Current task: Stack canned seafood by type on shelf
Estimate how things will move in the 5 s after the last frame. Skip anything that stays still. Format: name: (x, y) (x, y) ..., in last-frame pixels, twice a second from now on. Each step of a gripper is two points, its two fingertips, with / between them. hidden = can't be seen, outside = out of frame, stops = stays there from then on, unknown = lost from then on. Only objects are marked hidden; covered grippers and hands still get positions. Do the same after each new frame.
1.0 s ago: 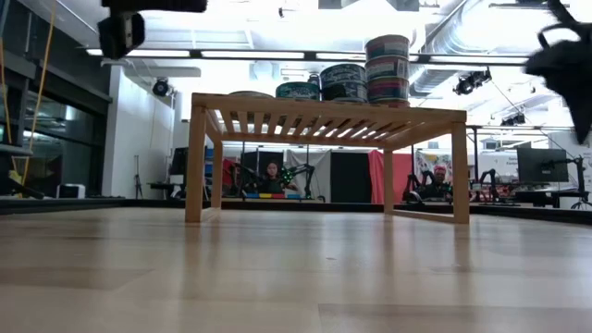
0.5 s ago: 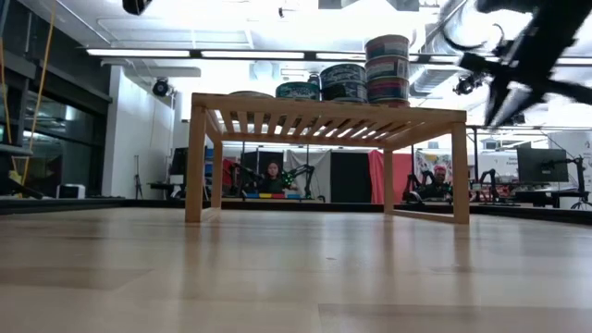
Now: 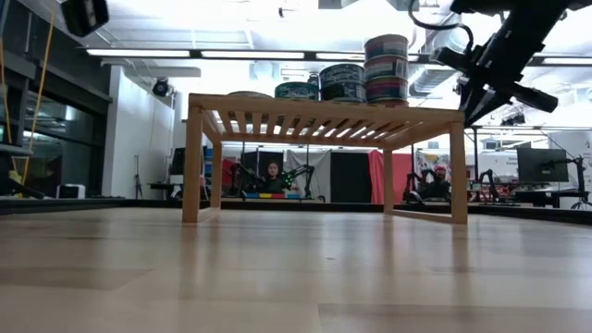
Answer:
wooden slatted shelf: (325, 153) (315, 154) (305, 155) (300, 155) stops
stack of red cans: (387, 75) (382, 73) (377, 71) stops
stack of dark blue cans: (343, 91) (336, 90) (330, 89) stops
stack of green cans: (297, 99) (290, 99) (283, 98) stops
silver-rimmed can: (250, 101) (242, 102) (235, 102) stops
robot's left gripper: outside outside outside (177, 38)/(177, 38) (149, 65)/(149, 65) (148, 80)/(148, 80) (148, 81)/(148, 81) (148, 81)/(148, 81) (148, 82)/(148, 81) (146, 74)/(146, 74) (141, 72)/(141, 72)
robot's right gripper: (456, 131)/(456, 131) (447, 134)/(447, 134) (444, 114)/(444, 114) (435, 76)/(435, 76) (450, 67)/(450, 67) (429, 71)/(429, 71) (451, 69)/(451, 69) (460, 137)/(460, 137) (463, 107)/(463, 107) (465, 76)/(465, 76) (466, 88)/(466, 88)

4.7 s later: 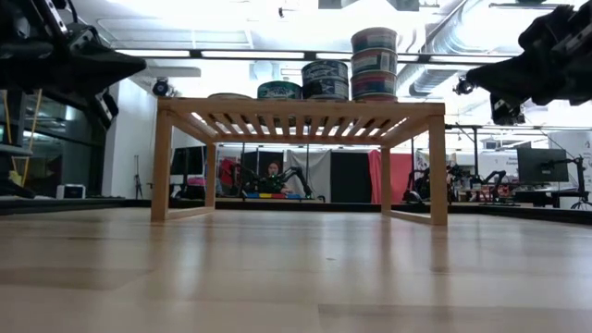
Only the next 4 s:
robot's left gripper: (145, 65)/(145, 65) (144, 76)/(144, 76) stops

